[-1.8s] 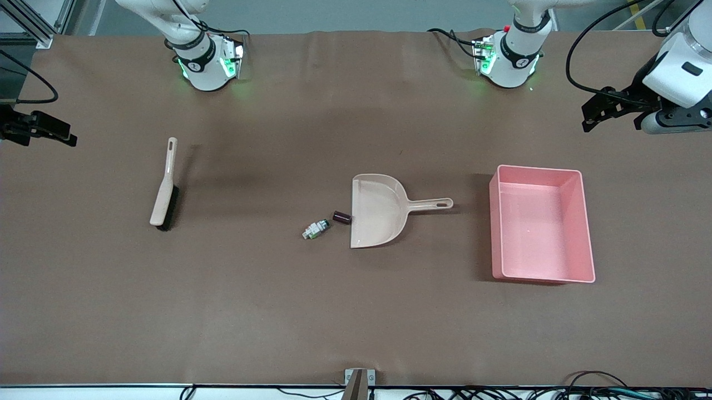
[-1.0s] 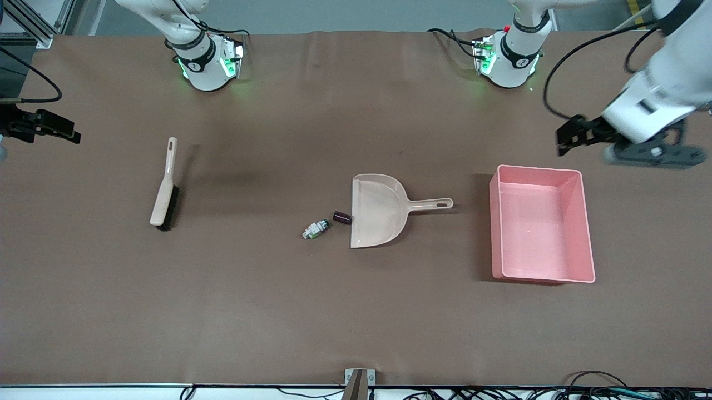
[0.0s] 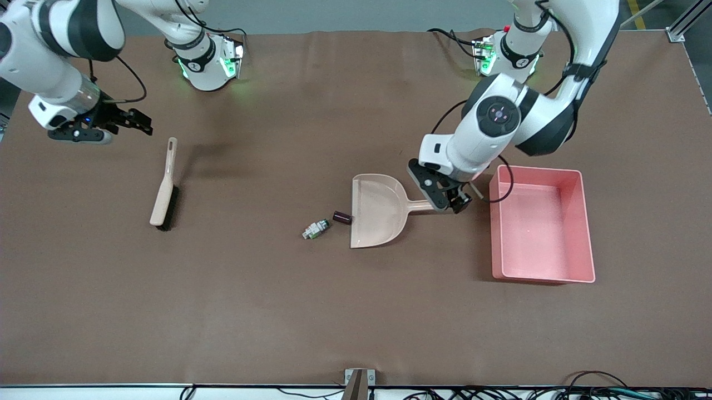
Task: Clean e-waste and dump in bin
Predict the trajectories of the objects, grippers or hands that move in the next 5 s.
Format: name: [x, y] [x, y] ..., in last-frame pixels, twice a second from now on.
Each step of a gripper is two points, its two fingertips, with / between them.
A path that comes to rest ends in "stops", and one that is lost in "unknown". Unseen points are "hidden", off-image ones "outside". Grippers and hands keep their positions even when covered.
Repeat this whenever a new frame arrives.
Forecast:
beige hand brush: [166, 190] [166, 190] [166, 190] [166, 190] [166, 190] [169, 189] [197, 189] [239, 198] [269, 208] [290, 209] [312, 204]
white, green and orange electronic part: [316, 229] [316, 229] [316, 229] [316, 229] [316, 229] [316, 229] [316, 229] [316, 229] [316, 229] [317, 228] [330, 222]
robot's left gripper: [427, 180]/[446, 206] [418, 193]/[427, 219] [415, 196]/[420, 218] [411, 199]/[415, 220] [410, 203]/[412, 219] [410, 207]/[411, 217] [414, 213]/[416, 222] [416, 214]/[416, 224] [414, 215]/[415, 225] stops
robot's right gripper: [116, 130]/[148, 131] [144, 145]/[173, 146] [154, 162]/[180, 163] [161, 164]/[177, 165] [166, 165]/[174, 165] [168, 163]/[175, 164] [198, 160]/[206, 161] [239, 169]/[247, 170] [268, 184]/[277, 184] [286, 184]/[294, 183] [306, 175]/[315, 175]

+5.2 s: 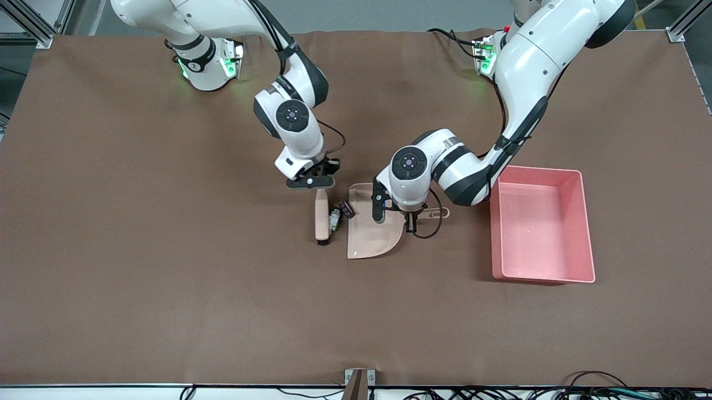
beige hand brush: [322, 202] [349, 192] [357, 186] [332, 193] [256, 210] [191, 195] [176, 187] [170, 183] stops
beige dustpan: [382, 219] [382, 219] [381, 219] [377, 222] [368, 227] [373, 236] [420, 254] [474, 260] [535, 251] [583, 241] [597, 236]
white, green and orange electronic part: [335, 219] [357, 218] [365, 219] [361, 221] [353, 225] [355, 235] [400, 252] [455, 257] [516, 247] [564, 236] [570, 234]
dark cylindrical capacitor: [347, 209] [373, 205] [382, 208] [379, 211] [376, 215] [380, 222] [424, 237] [478, 242] [538, 233] [586, 224] [591, 224]
robot's left gripper: [410, 214]/[410, 224] [410, 214]/[411, 224] [411, 215]/[411, 225] [407, 218]/[407, 228] [397, 223]/[397, 233] [405, 232]/[406, 243] [449, 251]/[452, 262] [504, 255]/[508, 268] [577, 249]/[581, 262] [622, 237]/[624, 250] [639, 233]/[640, 245]
robot's right gripper: [316, 177]/[325, 176] [353, 167]/[361, 168] [361, 154]/[369, 155] [339, 164]/[347, 166] [257, 180]/[266, 182] [192, 166]/[201, 167] [176, 160]/[184, 161] [169, 157]/[176, 158] [150, 159]/[174, 163] [116, 162]/[146, 166] [61, 154]/[98, 159]

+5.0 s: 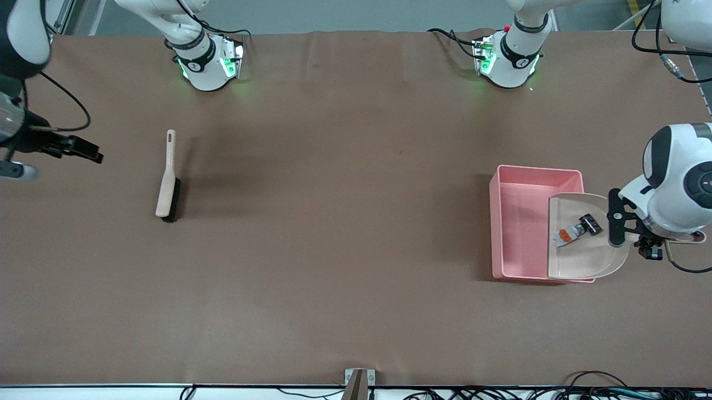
beige dustpan: [597, 236] [586, 231] [560, 229] [496, 221] [443, 216] [409, 215] [398, 211] stops
white, green and orange electronic part: [570, 234] [511, 246] stops
dark cylindrical capacitor: [591, 224] [516, 267] [509, 267] stops
robot's left gripper: [639, 233]/[640, 245] [628, 226]/[629, 239] [610, 219]/[612, 232] [529, 206]/[533, 219] [475, 202]/[478, 213] [440, 203]/[443, 214] [428, 201]/[430, 212] [432, 201]/[433, 211] [425, 196]/[427, 211] [432, 198]/[437, 226] [484, 199]/[511, 228]
robot's right gripper: [61, 154]/[98, 159] outside/[39, 149] outside/[47, 157] [4, 152]/[52, 157] [5, 151]/[53, 156] [6, 151]/[54, 155] [7, 150]/[55, 154] [11, 149]/[59, 153] stops

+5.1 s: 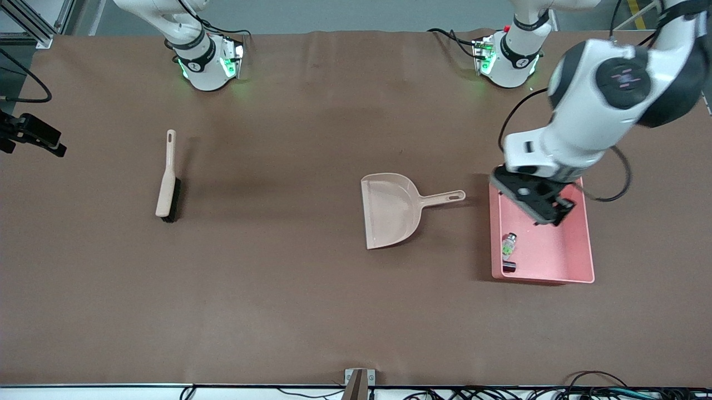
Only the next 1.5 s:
robot's left gripper: [502, 195]/[534, 223] [551, 170]/[594, 188] [592, 146]/[639, 156] [590, 139]/[637, 143]

